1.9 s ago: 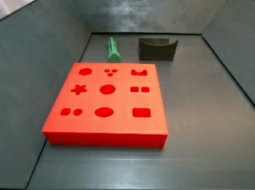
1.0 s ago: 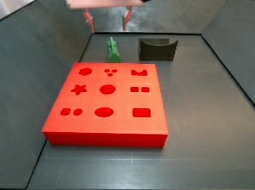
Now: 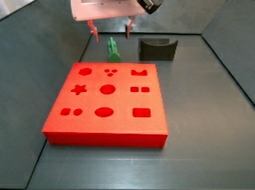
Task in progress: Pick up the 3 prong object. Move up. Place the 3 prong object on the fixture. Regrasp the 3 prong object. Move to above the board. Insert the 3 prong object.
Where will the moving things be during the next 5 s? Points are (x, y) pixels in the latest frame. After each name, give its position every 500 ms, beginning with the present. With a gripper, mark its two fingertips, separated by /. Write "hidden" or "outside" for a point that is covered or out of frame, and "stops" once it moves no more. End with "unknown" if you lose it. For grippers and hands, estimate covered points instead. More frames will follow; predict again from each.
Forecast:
gripper: (126, 39)/(101, 42) (121, 42)/(95, 44) (107, 45)/(82, 47) (98, 46)/(74, 47) (97, 46)/(73, 47) (97, 46)/(74, 46) stops

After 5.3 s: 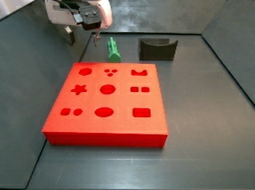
green three-prong peg: (114, 51) (114, 51) (114, 51) (114, 51) (114, 51) (112, 51) (111, 51) (109, 51) (109, 51) (109, 51) (106, 51)
gripper: (97, 46)/(75, 44) (110, 40)/(87, 39) (121, 49)/(97, 50) (123, 52)/(100, 54) (123, 56)/(100, 57) (117, 58)/(95, 59) (115, 55)/(92, 56) (116, 54)/(94, 54) (117, 54)/(95, 53) (117, 56)/(96, 55) (112, 56)/(99, 55)

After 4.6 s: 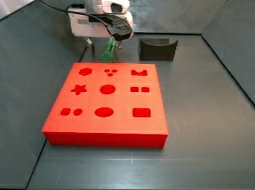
green three-prong peg: (109, 51) (105, 51) (105, 51) (104, 51) (104, 47) (102, 36) (102, 28) (101, 19) (99, 8) (101, 5) (109, 14)
gripper: (117, 56)/(95, 55) (110, 56)/(101, 56) (110, 57)/(100, 57) (109, 57)/(99, 57) (109, 51)/(99, 51) (109, 43)/(98, 42) (109, 34)/(98, 34) (108, 25)/(97, 25) (107, 14)/(95, 15) (106, 7)/(94, 7) (117, 21)/(106, 20)

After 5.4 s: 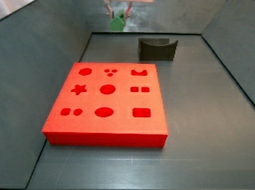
green three-prong peg: (118, 21) (131, 19) (149, 5) (157, 4) (162, 7) (161, 13) (161, 31) (161, 41) stops
gripper: (126, 27)/(114, 26) (136, 30)/(125, 30) (156, 12)/(143, 12) (170, 9)/(157, 9) (171, 8)/(158, 8) (169, 16)/(156, 15) (166, 36)/(154, 36) (175, 35)/(148, 34) (181, 11)/(151, 10) outside outside

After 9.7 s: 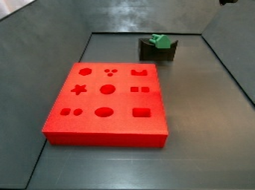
gripper: outside outside (177, 7)/(149, 5) (174, 26)/(147, 25) (172, 41)/(148, 41) (166, 39)/(154, 39) (169, 21)/(157, 20) outside outside outside outside

